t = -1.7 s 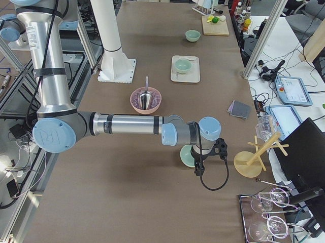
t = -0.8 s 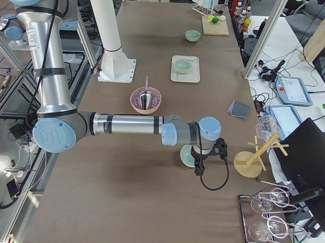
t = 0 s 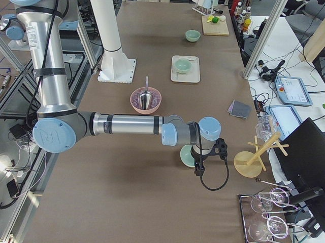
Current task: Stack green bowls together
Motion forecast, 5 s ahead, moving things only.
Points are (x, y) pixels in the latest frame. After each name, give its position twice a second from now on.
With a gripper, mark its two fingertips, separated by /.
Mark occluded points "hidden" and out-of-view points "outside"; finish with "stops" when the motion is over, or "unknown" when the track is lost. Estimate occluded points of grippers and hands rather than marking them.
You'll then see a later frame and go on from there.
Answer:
green bowl: (192, 156) (192, 156) (192, 156) (192, 156) (192, 156) (192, 156) (192, 156) (192, 156) (192, 156) (192, 156) (199, 141)
robot's left gripper: outside outside outside outside outside outside/(180, 0) (182, 6)/(183, 9) (182, 12)/(183, 16) (183, 13)/(184, 17) (183, 14)/(183, 18) (182, 20)/(183, 24)
robot's right gripper: (194, 155)/(196, 172) (194, 153)/(197, 170) (193, 151)/(195, 169) (192, 151)/(195, 168) (192, 152)/(195, 169) (192, 153)/(195, 170) (194, 154)/(199, 170) (196, 155)/(200, 171) (194, 159)/(197, 173) (193, 164)/(194, 170) (199, 158)/(199, 158)

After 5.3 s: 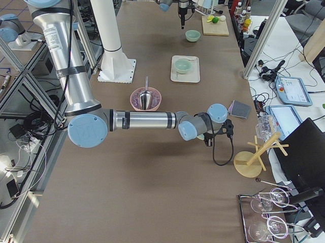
green bowl: (204, 131) hidden hidden hidden (187, 68) (183, 62) stops
green bowl: (192, 35) (192, 35) (192, 35) (192, 35) (192, 36) (192, 37) (192, 35) (192, 34) (192, 33) (190, 40) (189, 48)
robot's left gripper: (181, 25)/(182, 29) (184, 28)/(184, 32) (187, 29)/(187, 33) (189, 30)/(189, 33) (189, 32)/(190, 33) (190, 33)/(190, 33) (191, 32)/(191, 32) (190, 30)/(190, 30) (190, 29)/(190, 29) (190, 28)/(190, 28) (188, 38)/(188, 38)
robot's right gripper: (205, 140)/(205, 140) (203, 111)/(203, 112) (197, 91)/(197, 92) (190, 82)/(190, 83) (185, 75)/(184, 76) (181, 68)/(180, 69) (179, 65)/(179, 66) (181, 66)/(181, 66) (181, 66)/(181, 66) (182, 60)/(180, 67) (192, 66)/(189, 77)

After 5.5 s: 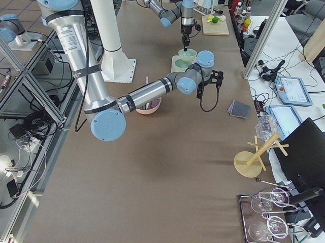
green bowl: (187, 55) (186, 56) (184, 57) (184, 59) (183, 61) stops
robot's left gripper: (185, 51)/(185, 51) (183, 53)/(183, 53) (182, 54)/(182, 54) (180, 52)/(182, 54) (187, 39)/(189, 41) (194, 22)/(192, 25) (192, 3)/(190, 7) outside outside stops
robot's right gripper: (201, 84)/(199, 97) (203, 95)/(201, 109) (203, 98)/(202, 112) (204, 98)/(203, 112) (206, 105)/(206, 119) (208, 124)/(210, 139) (207, 143)/(211, 159) (204, 150)/(208, 167) (204, 150)/(207, 167) (206, 148)/(211, 165) (207, 147)/(211, 164)

